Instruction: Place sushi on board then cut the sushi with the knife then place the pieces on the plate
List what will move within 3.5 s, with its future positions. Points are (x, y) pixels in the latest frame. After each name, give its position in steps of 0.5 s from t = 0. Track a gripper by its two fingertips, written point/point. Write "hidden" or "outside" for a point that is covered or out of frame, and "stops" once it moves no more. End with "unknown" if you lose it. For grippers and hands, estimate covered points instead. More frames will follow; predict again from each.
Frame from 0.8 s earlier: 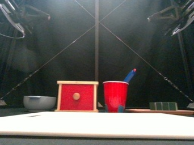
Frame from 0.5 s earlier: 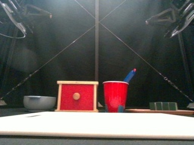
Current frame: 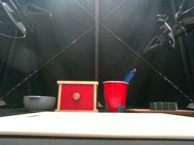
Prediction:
robot's left gripper: (47, 15)/(47, 15) (47, 17)/(47, 17) (46, 19)/(46, 18) (46, 19)/(46, 19) (46, 21)/(45, 21) stops
robot's right gripper: (145, 50)/(145, 50) (159, 71)/(159, 71) (157, 81)/(162, 85) (160, 94)/(165, 96) (162, 97)/(165, 98) (161, 94)/(165, 94) (163, 94)/(168, 94) (160, 98)/(165, 98)

